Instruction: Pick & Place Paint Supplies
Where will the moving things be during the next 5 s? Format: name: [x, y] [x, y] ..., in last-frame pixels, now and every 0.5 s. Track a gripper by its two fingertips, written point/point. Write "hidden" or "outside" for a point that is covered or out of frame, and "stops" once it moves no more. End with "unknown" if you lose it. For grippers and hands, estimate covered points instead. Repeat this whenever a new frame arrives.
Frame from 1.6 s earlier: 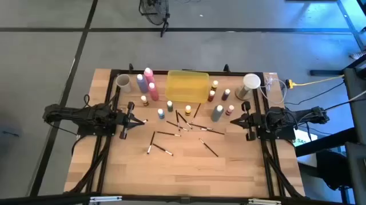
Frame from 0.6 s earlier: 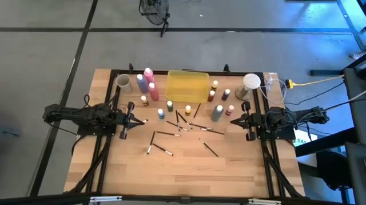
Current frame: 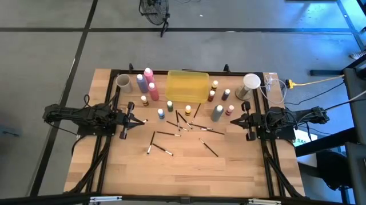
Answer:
robot's left gripper: [145, 124]/[145, 124] [145, 124]/[145, 124] [145, 124]/[145, 124] [145, 124]/[144, 124] [142, 121]/[142, 121] [142, 111]/[141, 116] [129, 84]/[133, 94] [130, 61]/[137, 70] [127, 43]/[135, 50] [144, 49]/[150, 55] [142, 53]/[147, 57]
robot's right gripper: [230, 122]/[230, 122] [230, 122]/[230, 122] [230, 123]/[230, 123] [232, 123]/[232, 123] [233, 122]/[233, 121] [234, 122]/[232, 115] [237, 116]/[237, 105] [239, 106]/[242, 96] [239, 106]/[241, 96] [233, 109]/[234, 100] [232, 109]/[234, 100]

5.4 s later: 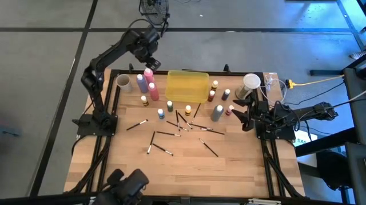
pink paint bottle: [149, 77] [149, 77] [149, 77] [149, 77] [149, 76] [153, 68] [162, 60] [170, 66] [170, 72] [170, 73] [171, 80]
robot's left gripper: [146, 63]/[150, 67] [146, 66]/[150, 70] [145, 69]/[149, 72] [145, 71]/[149, 75] [145, 71]/[148, 74] [147, 63]/[150, 66] [158, 53]/[161, 56] [166, 61]/[169, 64] [166, 65]/[169, 68] [167, 67]/[170, 70] [168, 73]/[171, 76]

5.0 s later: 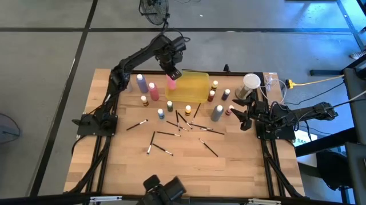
robot's left gripper: [168, 73]/[171, 76] [168, 74]/[171, 77] [169, 74]/[172, 78] [169, 73]/[172, 79] [169, 73]/[172, 79] [167, 67]/[170, 73] [158, 65]/[161, 73] [141, 103]/[143, 109] [136, 117]/[140, 123] [140, 116]/[144, 122] [144, 118]/[148, 124]

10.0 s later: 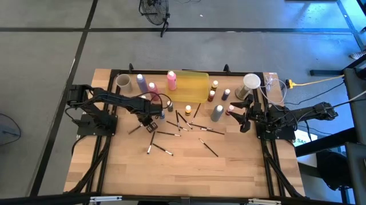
black paintbrush: [138, 128] [137, 128] [138, 124] hidden hidden hidden hidden hidden hidden hidden [123, 79]
robot's left gripper: [146, 122]/[147, 123] [146, 123]/[146, 123] [149, 116]/[149, 116] [142, 82]/[142, 82] [125, 68]/[125, 69] [119, 65]/[119, 65] [121, 69]/[121, 69] [120, 72]/[120, 72] [119, 72]/[120, 72] [119, 72]/[122, 72] [118, 72]/[124, 73]

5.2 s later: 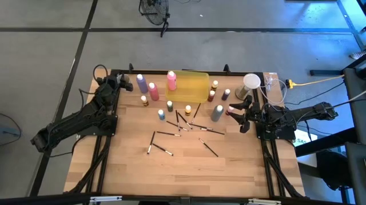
robot's left gripper: [118, 72]/[124, 73] [131, 70]/[136, 74] [134, 69]/[138, 74] [140, 69]/[145, 72] [139, 70]/[144, 73] [137, 73]/[142, 76] [137, 75]/[142, 78] [137, 76]/[142, 79] [137, 76]/[141, 78] [136, 74]/[140, 76] [137, 72]/[140, 74]

